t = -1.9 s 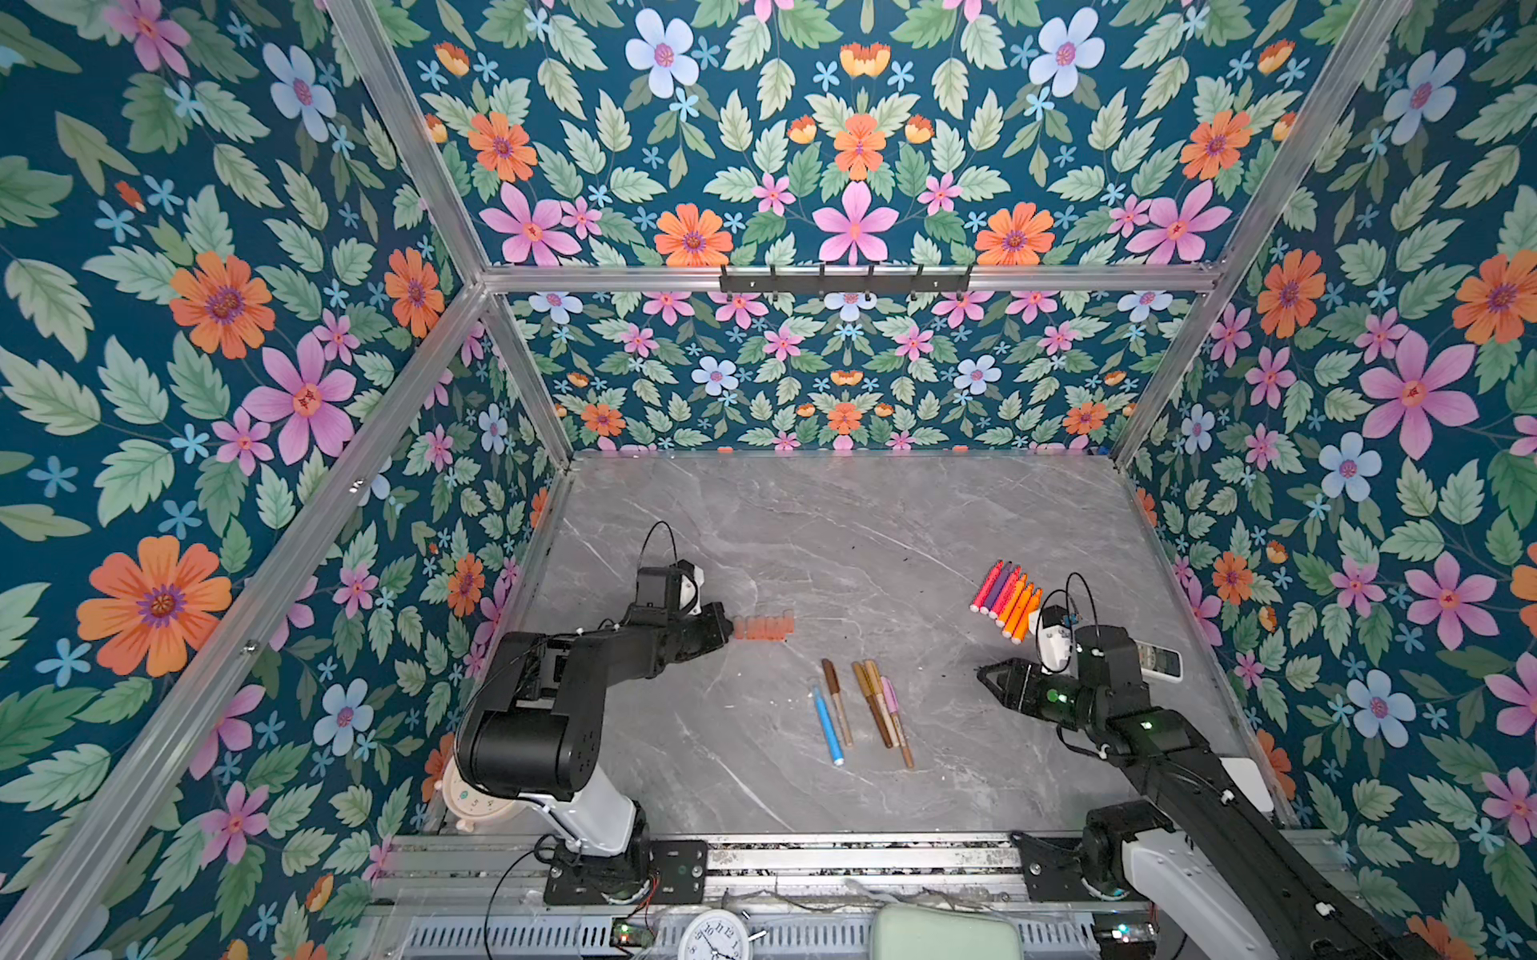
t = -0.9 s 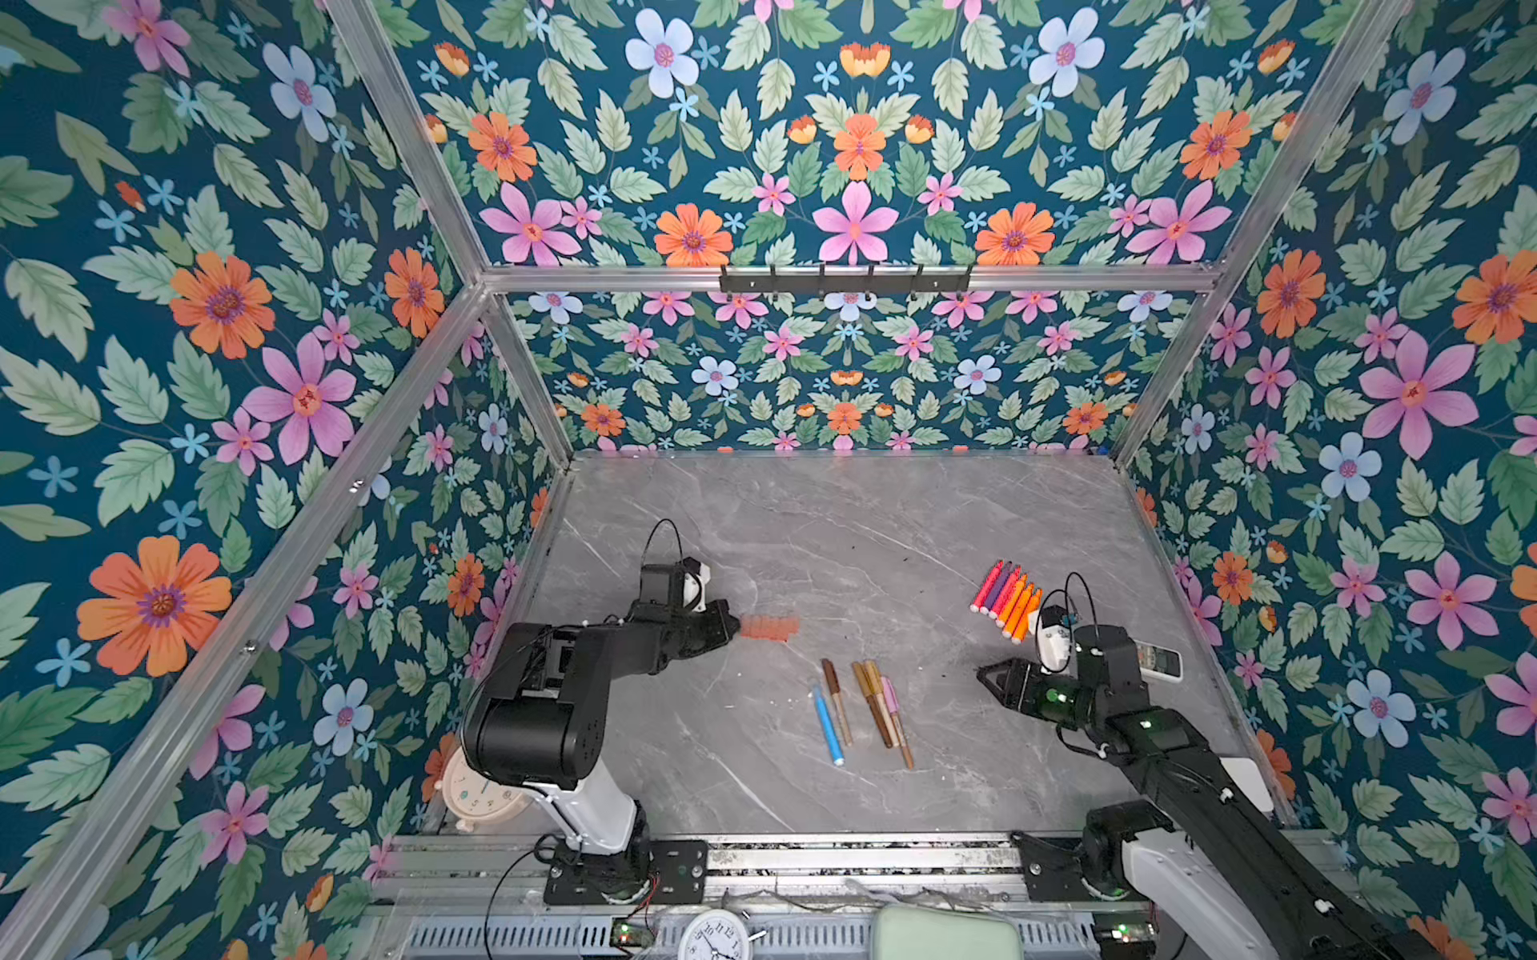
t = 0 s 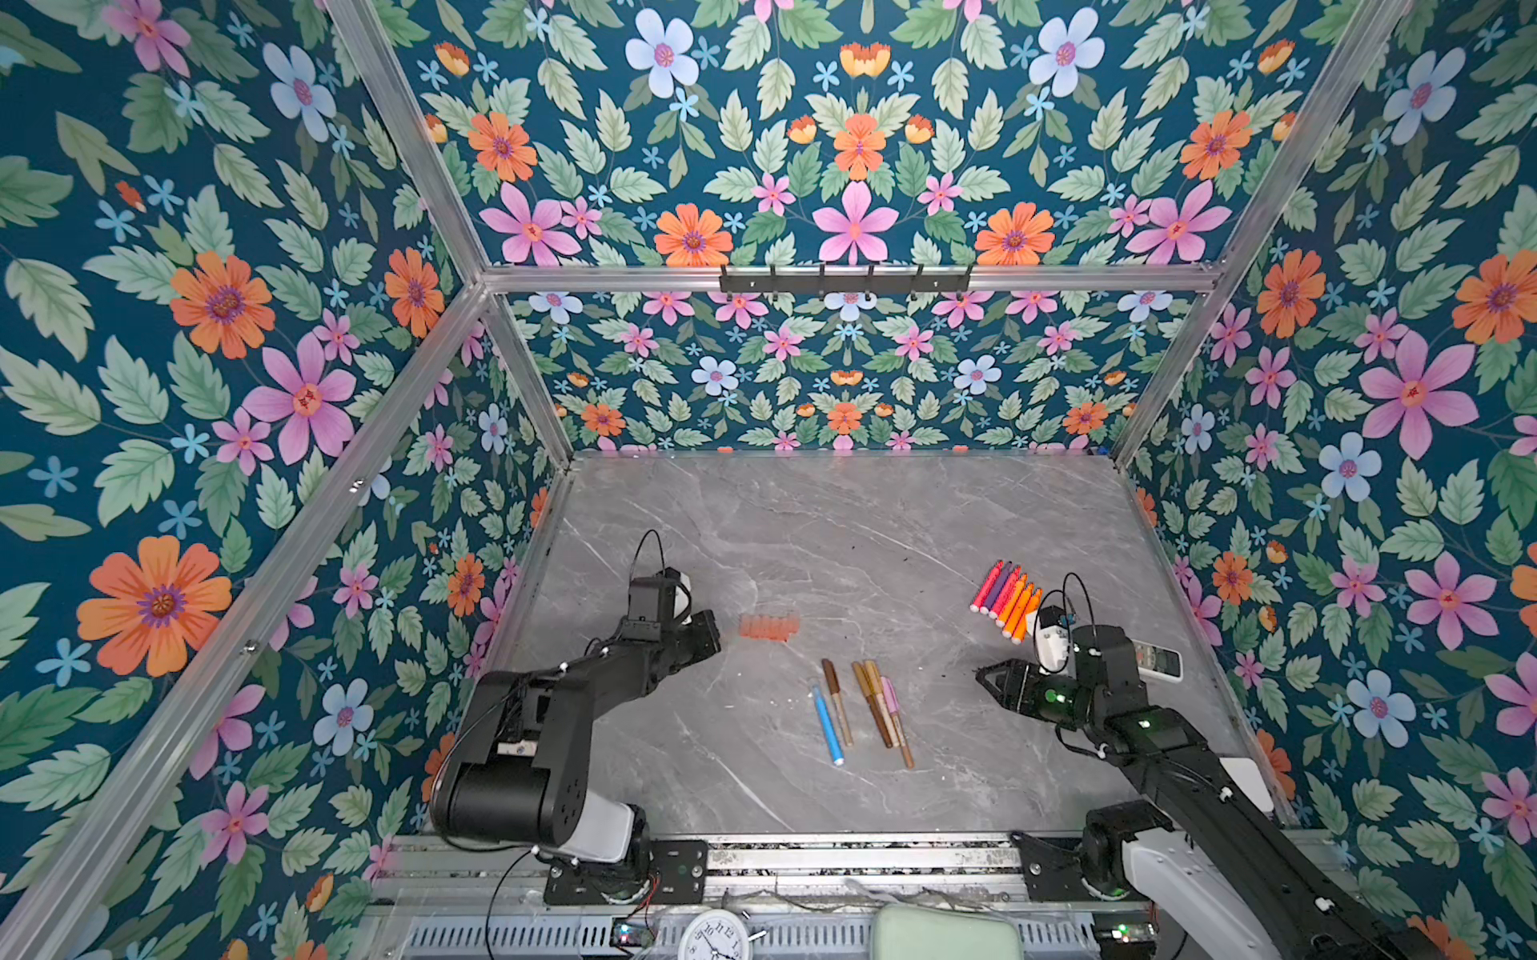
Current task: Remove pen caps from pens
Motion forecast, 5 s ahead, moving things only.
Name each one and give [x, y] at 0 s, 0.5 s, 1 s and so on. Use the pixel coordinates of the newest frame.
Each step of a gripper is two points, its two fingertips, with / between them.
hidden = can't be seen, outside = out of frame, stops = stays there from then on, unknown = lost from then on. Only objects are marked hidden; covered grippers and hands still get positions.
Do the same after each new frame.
pink pen cap: [889, 694] [889, 694] [889, 694] hidden hidden hidden hidden [893, 672] [865, 628] [830, 574] hidden
tan pen body: [901, 732] [901, 732] [901, 732] [901, 732] hidden hidden hidden [903, 706] [904, 713] [905, 723] [990, 691]
robot's left gripper: [717, 634]/[717, 634] [691, 629]/[698, 627] [689, 628]/[695, 626] [690, 628]/[696, 626] [690, 628]/[696, 626] [693, 617]/[709, 611] [844, 636]/[860, 633] [887, 647]/[898, 645] [900, 647]/[903, 647] [834, 550]/[837, 549] [748, 585]/[752, 584]
robot's right gripper: [976, 673]/[993, 679] [902, 725]/[923, 719] [890, 729]/[910, 723] [904, 739]/[920, 735] [909, 745]/[924, 741] [923, 735]/[927, 734] [916, 705]/[920, 704] [902, 711]/[905, 710] [897, 711]/[907, 707] [893, 734]/[897, 732] [999, 671]/[1003, 672]

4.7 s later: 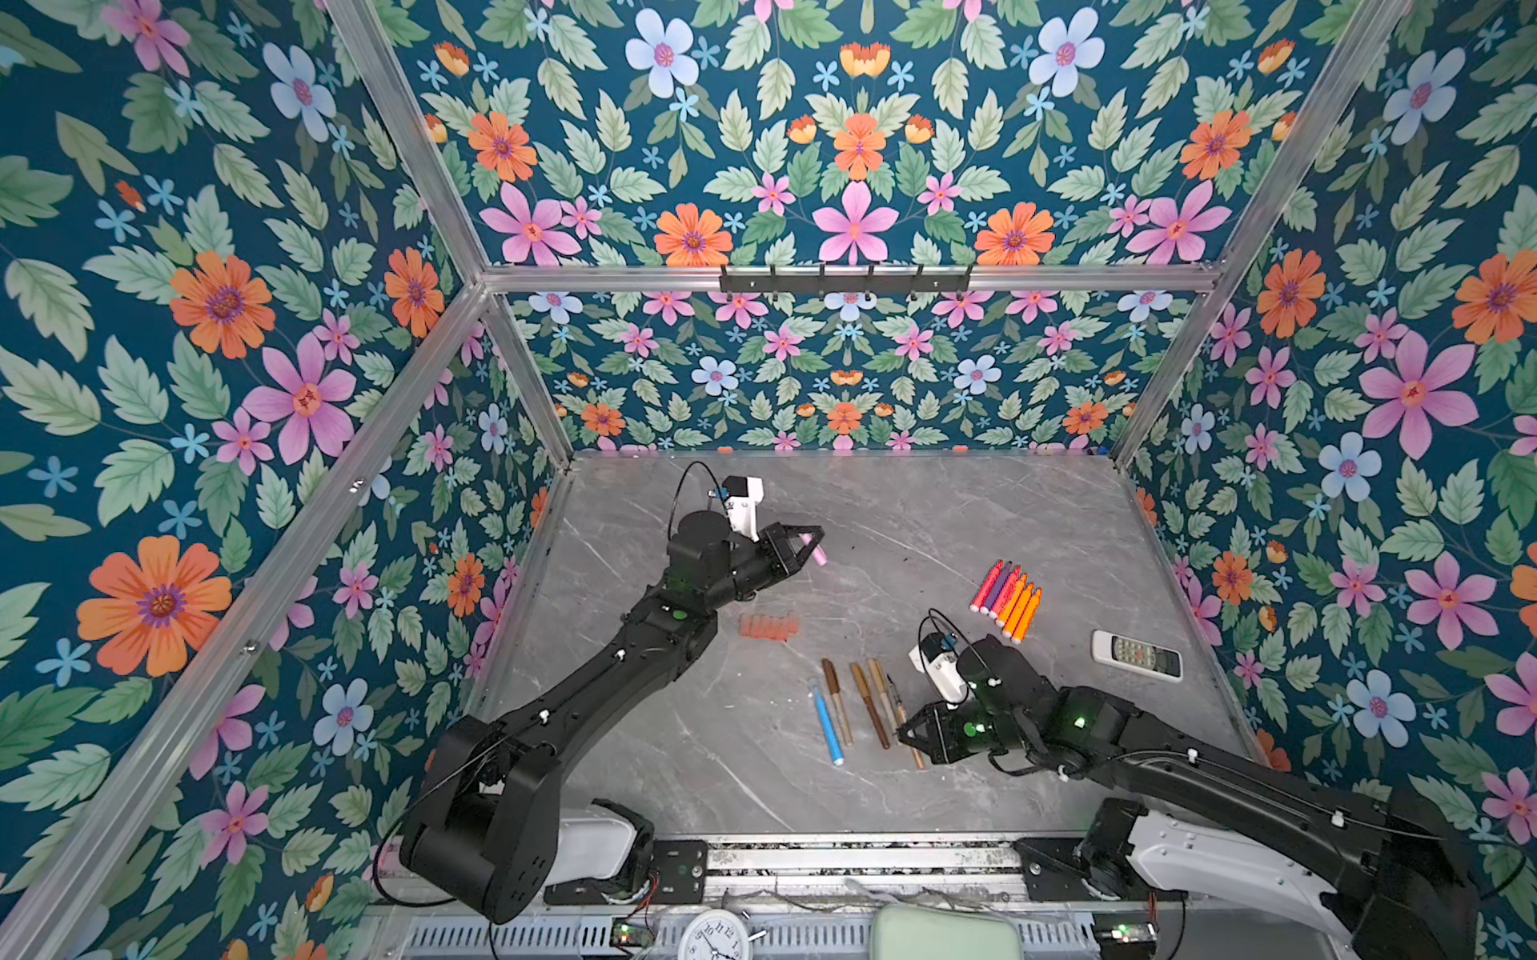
pink pen cap: [816, 552] hidden hidden hidden [733, 614] hidden hidden hidden hidden [733, 614] [733, 614]
tan pen body: [905, 727] [1047, 667] [1054, 665] hidden hidden [1030, 648] stops
beige pen cap: [874, 674] [874, 674] [874, 674] [874, 674] [874, 674] [874, 674] hidden hidden hidden [861, 635] [830, 585]
robot's left gripper: [819, 533]/[822, 531] [698, 621]/[703, 620] [703, 630]/[708, 628] [719, 609]/[734, 604] [721, 595]/[736, 590] [739, 600]/[755, 596] [739, 609]/[755, 606] [783, 626]/[801, 622] [855, 634]/[870, 630] [897, 647]/[900, 646] [860, 614]/[863, 612]
robot's right gripper: [900, 733]/[903, 732] [1033, 670]/[1036, 673] [1049, 663]/[1052, 666] [1038, 653]/[1050, 665] [1005, 643]/[1023, 652] [892, 727]/[911, 725] [888, 725]/[901, 722] [915, 700]/[919, 699] [893, 709]/[896, 708] [890, 706]/[893, 705] [860, 685]/[863, 684]

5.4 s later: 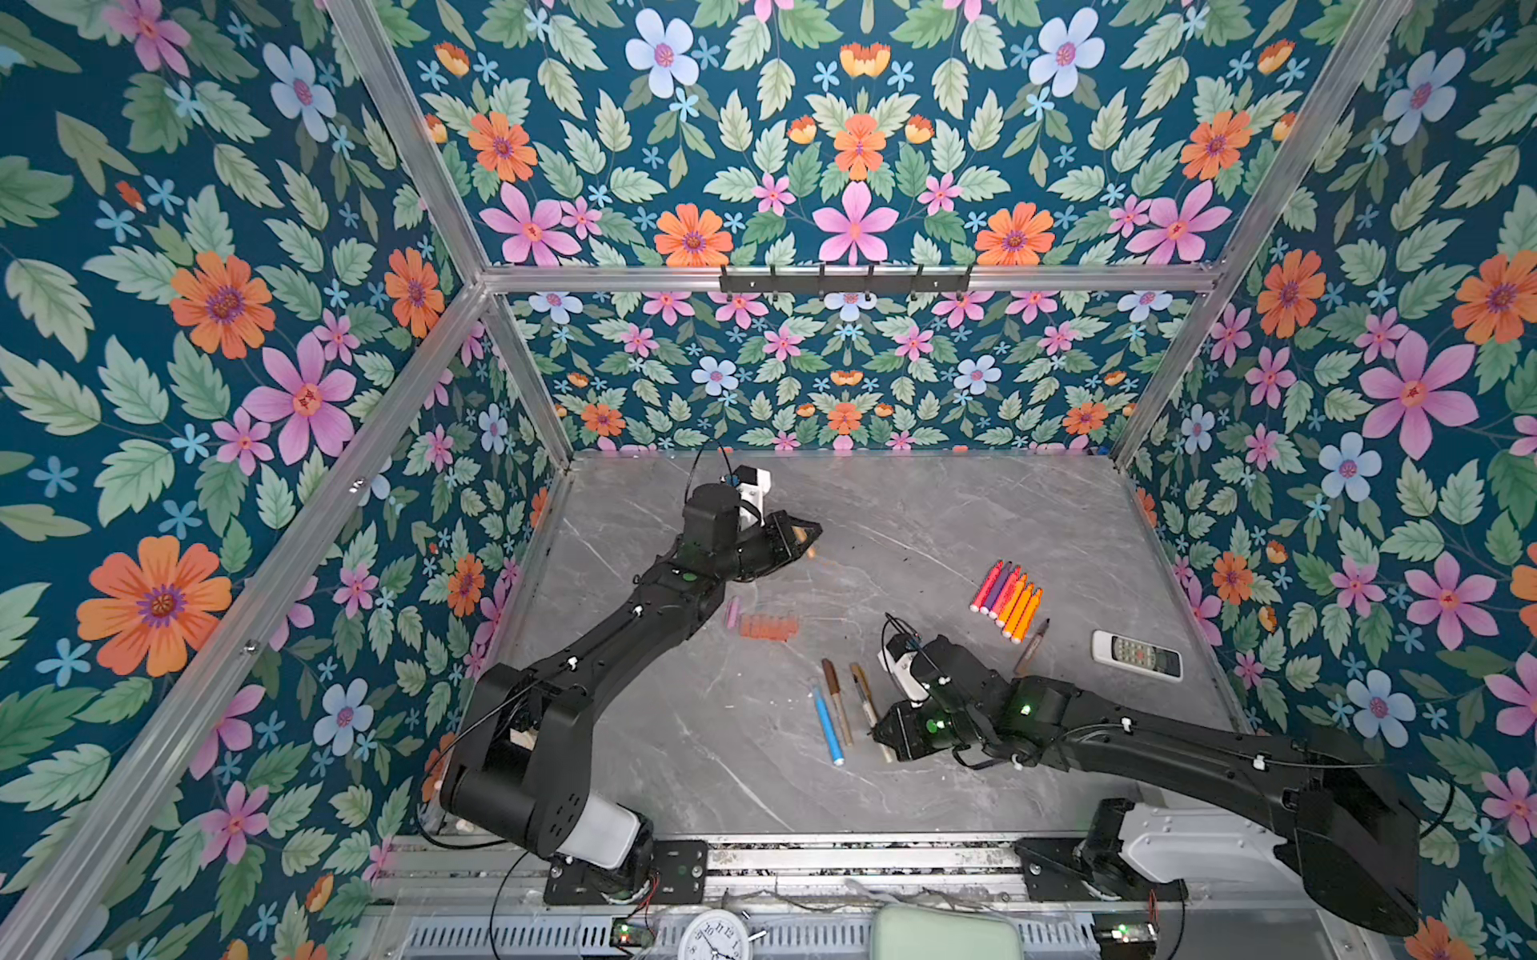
beige pen cap: [804, 545] hidden hidden hidden [723, 617] [723, 617] hidden hidden hidden [723, 617] hidden
cream pen body: [877, 730] [928, 702] [980, 674] [971, 649] [961, 636] [950, 637] [943, 634] [939, 634] [939, 634] hidden [939, 634]
ochre pen cap: [860, 679] [860, 679] [860, 679] [860, 679] [860, 679] [860, 679] [860, 679] hidden [874, 646] [872, 648] [848, 606]
dark brown pen body: [874, 715] [874, 715] [874, 715] [874, 715] [874, 715] [874, 715] [874, 715] [874, 715] [888, 690] [889, 688] [879, 697]
robot's left gripper: [819, 531]/[822, 528] [710, 607]/[715, 606] [707, 609]/[713, 608] [706, 611]/[723, 606] [697, 582]/[714, 576] [707, 600]/[724, 595] [717, 607]/[734, 602] [721, 607]/[737, 602] [785, 620]/[802, 615] [864, 634]/[882, 629] [876, 616]/[879, 615]
robot's right gripper: [875, 733]/[878, 732] [948, 701]/[951, 701] [977, 683]/[980, 684] [964, 639]/[968, 639] [955, 625]/[984, 627] [966, 640]/[978, 640] [882, 710]/[903, 704] [873, 722]/[883, 719] [891, 700]/[895, 699] [885, 697]/[888, 696] [877, 685]/[880, 684]

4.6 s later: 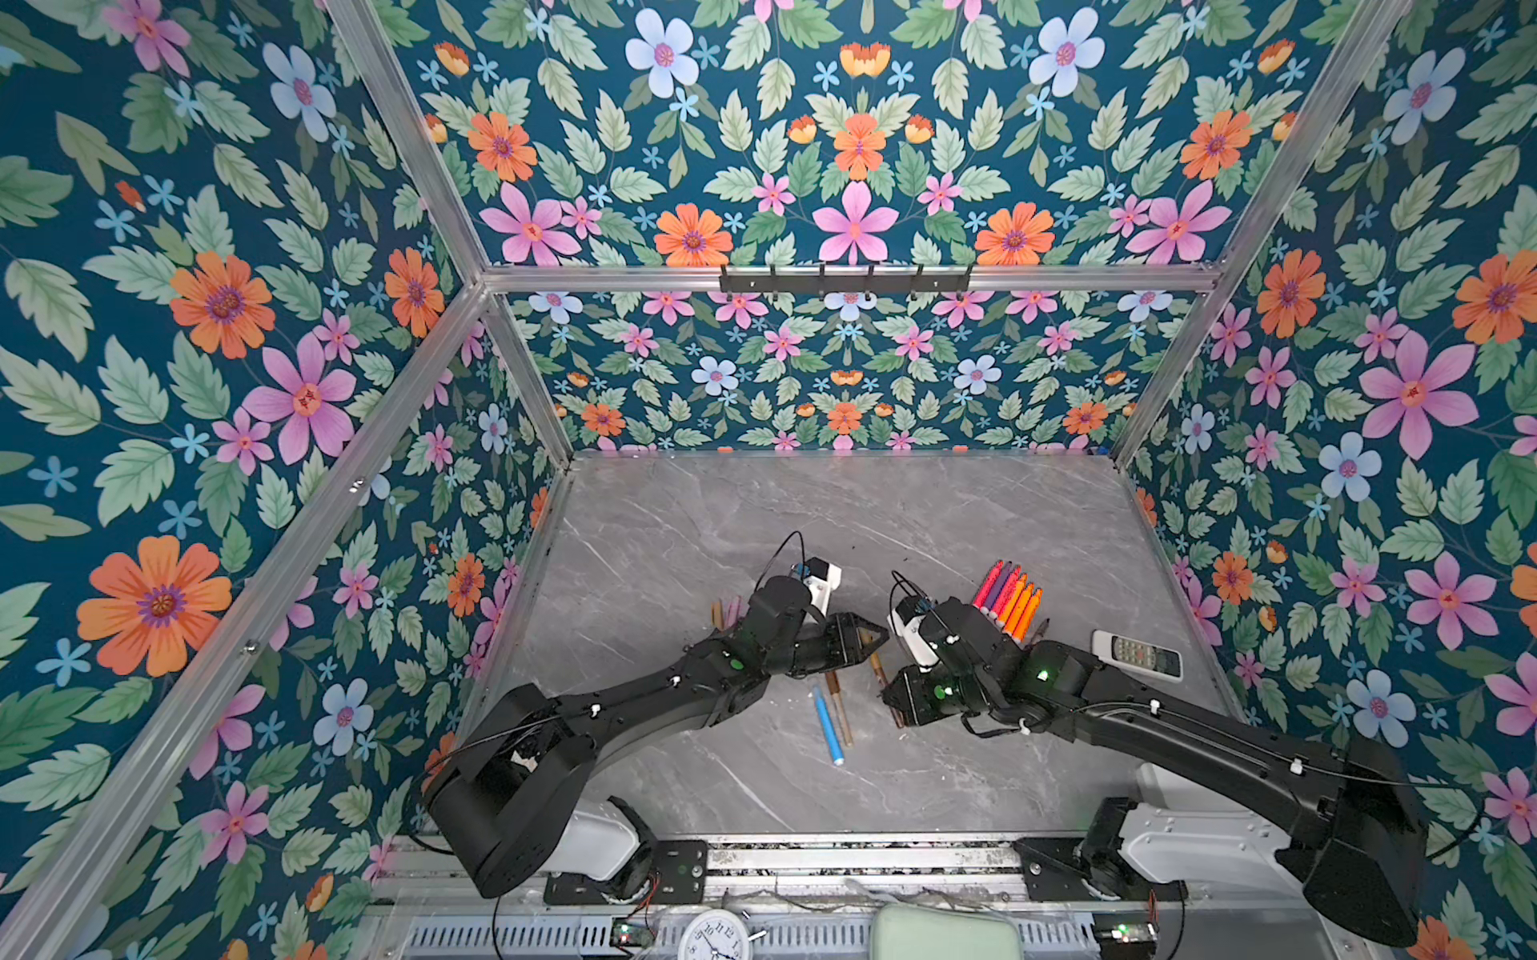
ochre pen cap: [872, 648] [842, 596] [791, 575] [713, 617] [713, 617] [708, 624] hidden hidden [708, 624] [708, 624] hidden
dark brown pen body: [889, 689] [877, 699] [908, 707] [965, 660] [953, 655] stops
brown pen cap: [831, 677] [831, 677] [831, 677] [831, 677] [831, 677] [831, 677] hidden hidden [855, 643] [855, 630] [841, 621]
light brown pen body: [841, 708] [841, 708] [841, 708] [841, 708] [841, 708] [841, 708] hidden hidden [867, 679] [865, 668] [851, 663]
robot's left gripper: [870, 637]/[885, 633] [865, 604]/[868, 603] [788, 545]/[792, 543] [692, 603]/[696, 600] [692, 612]/[697, 610] [695, 612]/[712, 605] [692, 597]/[709, 589] [772, 629]/[792, 620] [845, 636]/[863, 628] [869, 622]/[873, 620] [855, 610]/[859, 609]
robot's right gripper: [885, 696]/[888, 695] [868, 675]/[871, 674] [931, 690]/[935, 690] [963, 666]/[966, 667] [954, 647]/[982, 651] [857, 721]/[882, 713] [844, 722]/[859, 717] [873, 706]/[877, 705] [868, 693]/[871, 692] [870, 688]/[873, 687] [855, 680]/[858, 679]

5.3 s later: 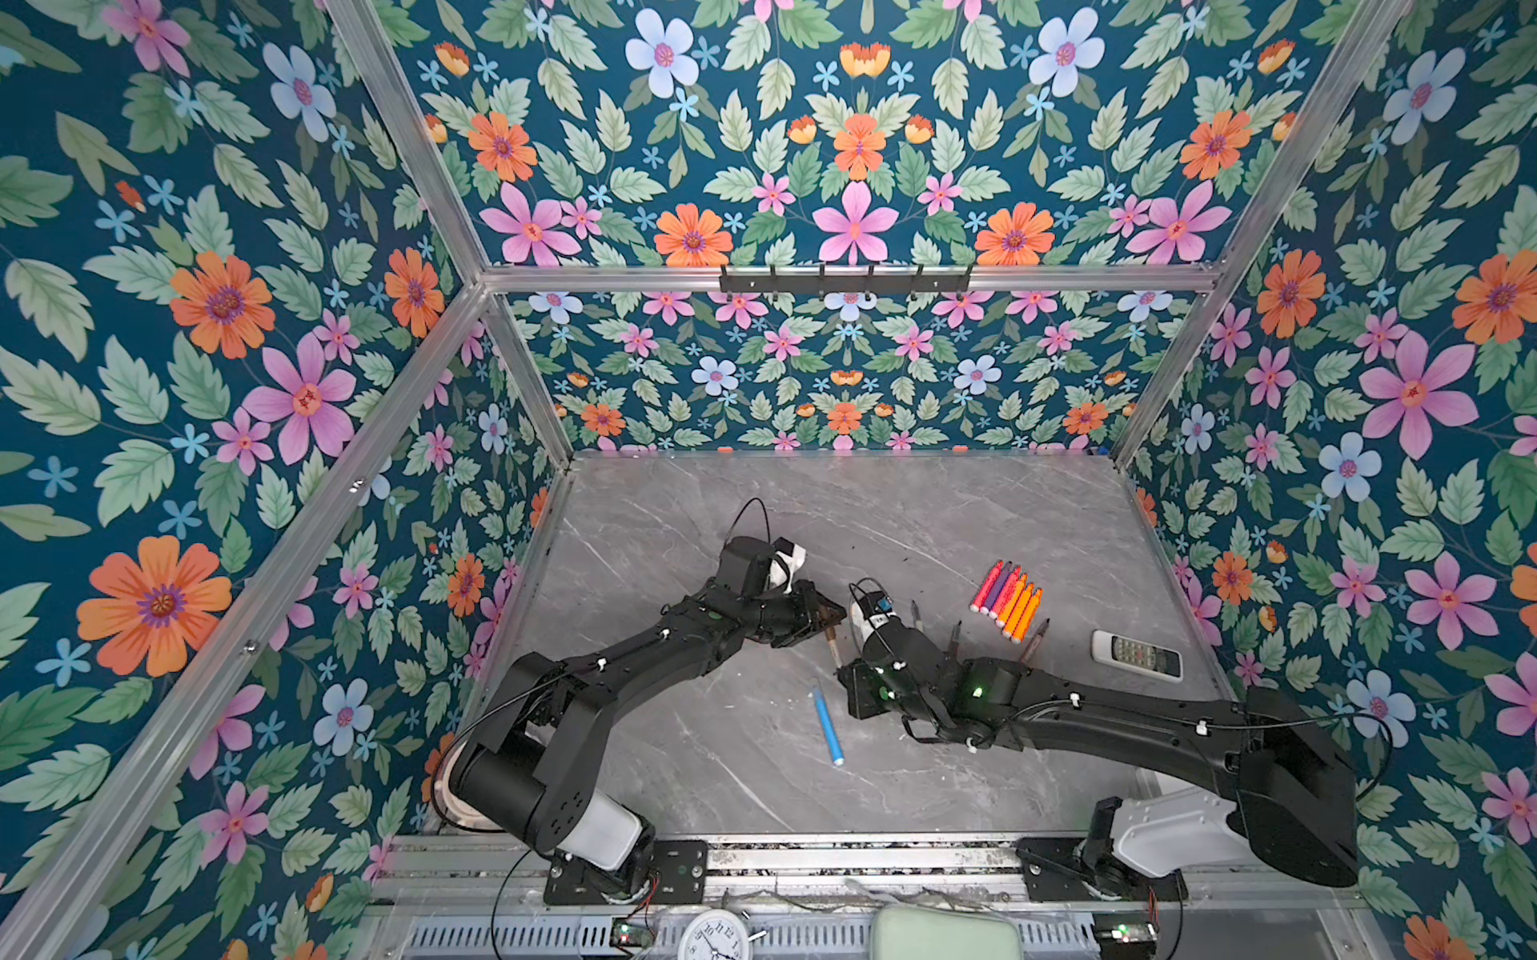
brown pen cap: [829, 617] [814, 601] [807, 593] hidden hidden hidden hidden [692, 631] stops
light brown pen body: [841, 662] [856, 691] [887, 703] [935, 698] [971, 692] [977, 675] [979, 645] [965, 636] [961, 642] hidden [958, 643]
robot's left gripper: [837, 610]/[841, 608] [824, 570]/[827, 569] [797, 592]/[801, 590] [698, 613]/[703, 611] [676, 630]/[695, 621] [680, 631]/[700, 621] [681, 638]/[700, 630] [692, 654]/[710, 648] stops
robot's right gripper: [844, 680]/[847, 679] [868, 732]/[871, 731] [906, 709]/[909, 708] [964, 696]/[967, 696] [971, 705]/[974, 705] [973, 691]/[976, 691] [978, 659]/[981, 660] [966, 650]/[969, 650] [958, 651]/[981, 655] [938, 659]/[970, 659] [839, 741]/[866, 727]

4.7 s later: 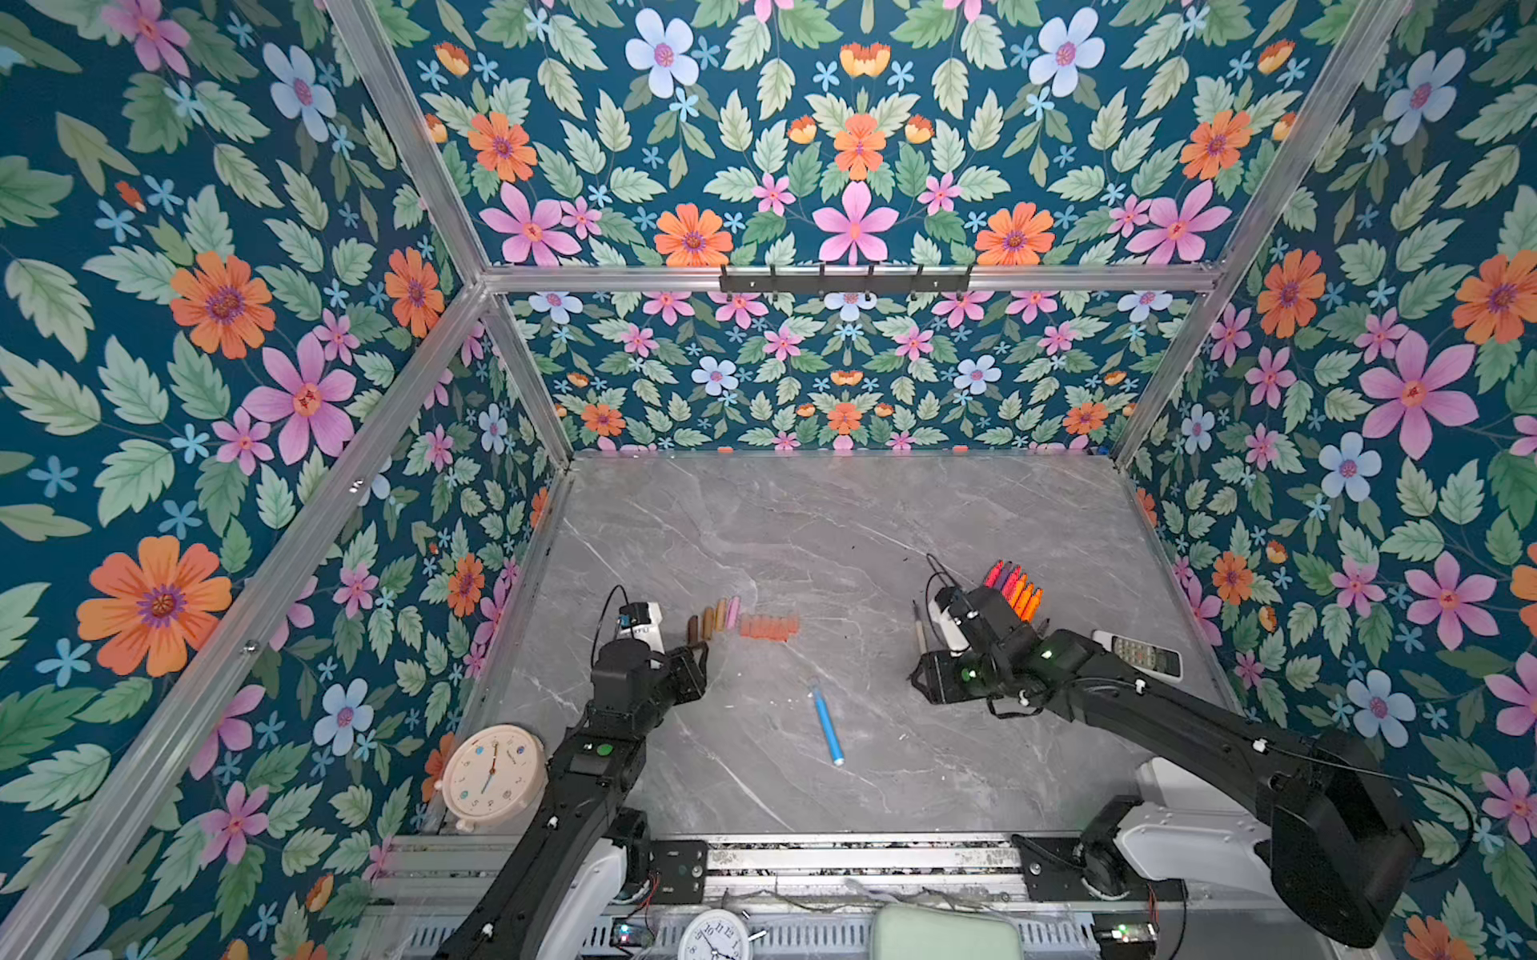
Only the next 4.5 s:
blue highlighter: [826, 725] hidden hidden hidden [898, 682] [889, 693] [881, 698] [880, 701] [876, 705] [867, 703]
robot's left gripper: [687, 651]/[705, 646] [687, 653]/[705, 648] [686, 652]/[704, 647] [740, 673]/[763, 664] [853, 660]/[874, 657] [868, 658]/[889, 655] [866, 652]/[875, 651] [873, 651]/[878, 651] [873, 658]/[877, 658] [857, 650]/[861, 650]
robot's right gripper: [914, 680]/[944, 675] [818, 749]/[846, 733] [830, 747]/[846, 738] [872, 724]/[876, 722] [905, 709]/[909, 708] [896, 718]/[901, 716] [883, 724]/[887, 722] [876, 724]/[895, 716] [870, 713]/[883, 708] [863, 709]/[867, 707]

